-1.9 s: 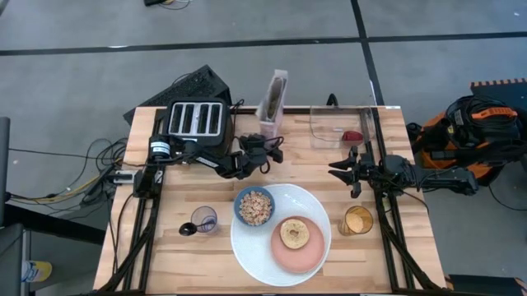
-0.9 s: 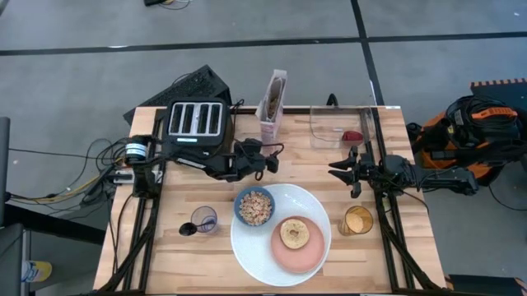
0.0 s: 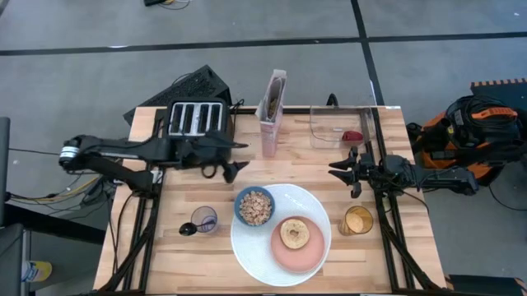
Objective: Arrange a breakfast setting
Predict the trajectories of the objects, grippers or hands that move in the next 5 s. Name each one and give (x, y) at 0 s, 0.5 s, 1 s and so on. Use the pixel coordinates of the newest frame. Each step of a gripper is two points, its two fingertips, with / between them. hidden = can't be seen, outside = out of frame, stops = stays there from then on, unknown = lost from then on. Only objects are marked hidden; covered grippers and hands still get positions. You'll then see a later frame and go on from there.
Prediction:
translucent purple cup: (204, 220) (204, 220) (204, 220) (204, 220) (204, 220) (204, 220) (204, 220) (204, 220) (204, 221) (198, 219) (189, 215)
robot's left gripper: (238, 143)/(249, 161) (210, 167)/(219, 182) (187, 197)/(199, 204) (173, 224)/(190, 224) (179, 233)/(198, 232) (185, 230)/(203, 228) (181, 234)/(199, 232) (185, 234)/(197, 234) (188, 235)/(194, 234) (191, 234)/(192, 234) (191, 231)/(191, 231)

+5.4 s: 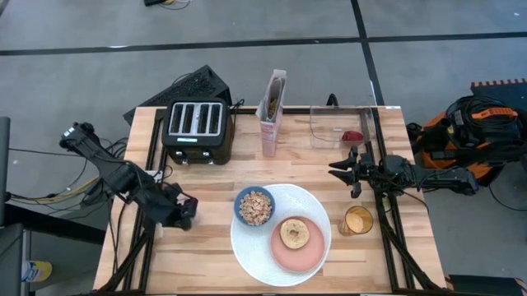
black spoon: (187, 220) (181, 216) (173, 209) (177, 197) (192, 202) (208, 216) (217, 226) (226, 236) (229, 251) (233, 267) (237, 259)
robot's left gripper: (189, 227)/(190, 227) (181, 222)/(181, 222) (167, 212)/(167, 211) (160, 201)/(160, 201) (182, 208)/(182, 208) (210, 230)/(210, 230) (221, 252)/(221, 252) (218, 256)/(218, 256) (213, 266)/(213, 267) (215, 271)/(215, 271) (222, 253)/(222, 253)

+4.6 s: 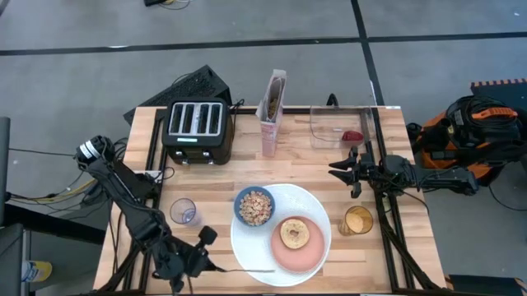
black spoon: (234, 270) (238, 257) (243, 244) (240, 248) (242, 246) (244, 242) stops
translucent purple cup: (184, 212) (184, 212) (184, 212) (179, 213) (169, 210) (158, 205) (154, 203) stops
robot's left gripper: (215, 270)/(215, 270) (224, 246)/(224, 246) (227, 230)/(226, 230) (224, 230)/(224, 230) (227, 231)/(227, 231) (230, 225)/(230, 225) (230, 227)/(229, 227) (231, 226)/(229, 226) (232, 225)/(229, 227) (232, 227)/(227, 230) (236, 245)/(231, 249)

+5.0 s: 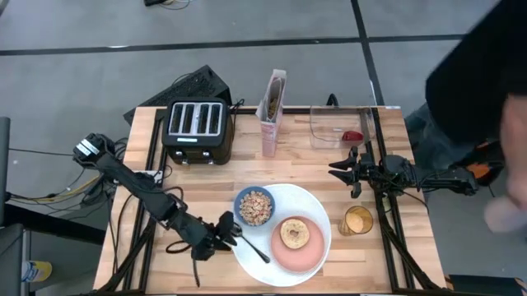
robot's left gripper: (236, 245)/(231, 249) (218, 238)/(213, 244) (187, 220)/(183, 226) (190, 219)/(187, 226) (190, 223)/(188, 229) (194, 224)/(191, 230) stops
robot's right gripper: (329, 171)/(329, 165) (329, 171)/(329, 165) (329, 171)/(329, 165) (329, 171)/(329, 165) (329, 171)/(329, 165) (329, 171)/(329, 165) (329, 171)/(329, 165) (329, 171)/(329, 165) (335, 159)/(335, 153) (347, 135)/(351, 129) (342, 130)/(348, 125)

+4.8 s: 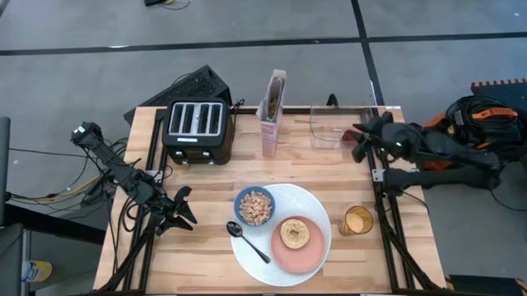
red apple: (352, 138) (352, 138) (352, 138) (354, 140) (355, 142) (356, 142) (350, 138) (345, 134) (337, 138) (322, 175) (312, 214)
robot's right gripper: (346, 131)/(351, 126) (341, 128)/(350, 119) (344, 131)/(357, 118) (344, 143)/(357, 131) (346, 147)/(358, 133) (347, 151)/(358, 138) (347, 150)/(356, 141) (347, 136)/(356, 127) (330, 140)/(336, 130) (318, 178)/(322, 164) (307, 223)/(312, 210)

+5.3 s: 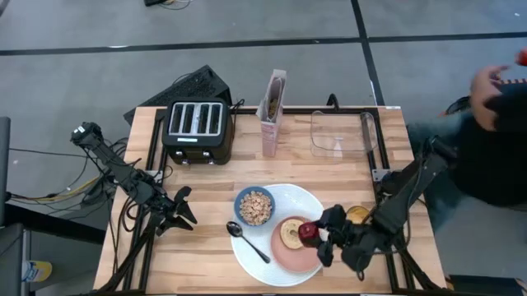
red apple: (310, 234) (305, 248) (304, 255) (305, 257) stops
robot's right gripper: (304, 241)/(310, 227) (298, 257)/(304, 241) (297, 265)/(304, 250) (296, 265)/(305, 244) (298, 265)/(307, 243) (308, 247)/(315, 223) (317, 232)/(309, 198) (328, 207)/(312, 180) (337, 200)/(328, 176) (336, 188)/(334, 166) (335, 188)/(335, 167)

